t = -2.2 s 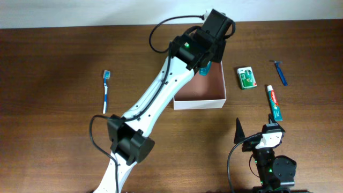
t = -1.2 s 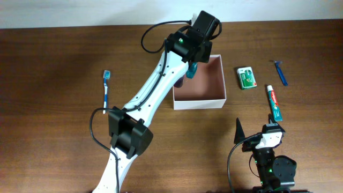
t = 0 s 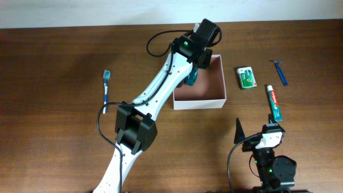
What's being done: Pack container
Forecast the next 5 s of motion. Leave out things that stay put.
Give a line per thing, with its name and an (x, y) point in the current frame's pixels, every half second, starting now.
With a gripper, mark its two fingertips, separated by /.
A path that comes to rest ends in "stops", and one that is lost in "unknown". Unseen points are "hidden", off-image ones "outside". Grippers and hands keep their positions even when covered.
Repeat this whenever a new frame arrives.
robot's left gripper: (192, 57)/(202, 59) (192, 57)/(202, 59) (190, 55)/(203, 57) (193, 42)/(208, 45) (154, 10)/(184, 12) (77, 36)/(108, 30) (49, 51)/(76, 38) (51, 53)/(77, 40) (51, 53)/(77, 39) (51, 53)/(77, 39) (52, 57)/(78, 43)
robot's right gripper: (238, 120)/(266, 116) (238, 120)/(266, 116) (238, 120)/(266, 116) (238, 120)/(266, 116) (238, 120)/(266, 116) (238, 120)/(266, 116) (238, 120)/(266, 116) (238, 120)/(266, 116) (252, 109)/(285, 106) (258, 81)/(293, 75) (250, 71)/(278, 66)

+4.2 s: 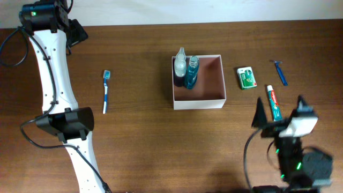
robot's right gripper: (260, 96)/(295, 94) (255, 68)/(288, 61) (244, 77)/(270, 72) (238, 71)/(262, 66) (237, 77)/(259, 71) (236, 80)/(256, 75) (237, 82)/(257, 77) (239, 83)/(259, 80) (236, 84)/(256, 80) stops

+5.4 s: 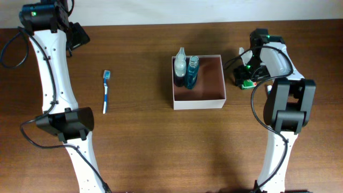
green soap box: (247, 78) (247, 78) (248, 77) (250, 71) (258, 53) (239, 49) (226, 57) (215, 64) (213, 69) (209, 77) (205, 81)
robot's right gripper: (238, 85)/(255, 81) (240, 84)/(254, 80) (241, 82)/(252, 80) (244, 75)/(253, 73) (250, 55)/(260, 55) (230, 50)/(240, 52) (206, 57)/(217, 57) (208, 68)/(218, 68) (206, 70)/(216, 70) (204, 73)/(216, 73) (204, 71)/(218, 71)

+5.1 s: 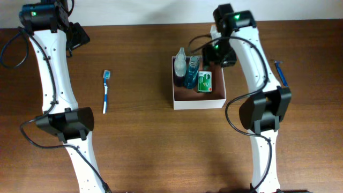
robot's right gripper: (205, 65)/(221, 66) (261, 37)/(287, 45) (289, 82)/(317, 90) (283, 86)/(309, 90) (270, 89)/(295, 89) (264, 98)/(287, 99) (264, 102)/(287, 102) (265, 98)/(288, 97) (262, 104)/(284, 103) (261, 103)/(283, 102) (262, 103)/(282, 102)

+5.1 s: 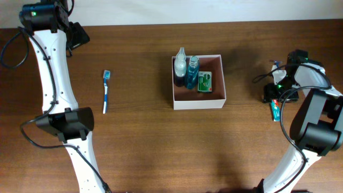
teal and red toothpaste tube: (274, 103) (274, 103) (274, 104) (274, 104) (263, 95) (245, 83) (227, 70) (220, 70) (217, 76) (215, 85) (215, 85)
robot's right gripper: (264, 103)/(279, 102) (267, 103)/(276, 103) (268, 104)/(274, 104) (269, 106)/(272, 106) (273, 94)/(275, 94) (247, 70)/(250, 70) (224, 68)/(227, 68) (216, 70)/(220, 70) (215, 70)/(219, 70) (212, 62)/(228, 62) (288, 34)/(316, 39)

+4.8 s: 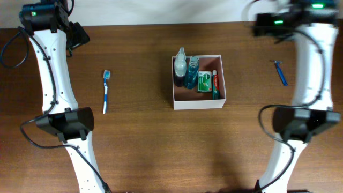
blue razor: (280, 72) (280, 72) (280, 72) (280, 72) (280, 72) (280, 72) (280, 73) (280, 73) (280, 74) (268, 57) (246, 45)
robot's right gripper: (256, 30)/(282, 33) (293, 47)/(319, 50) (282, 59)/(305, 59) (273, 69)/(294, 68) (273, 82)/(293, 80) (273, 83)/(292, 81) (278, 80)/(284, 79) (281, 79)/(282, 79) (280, 79)/(280, 79) (271, 65)/(271, 65) (241, 46)/(241, 46)

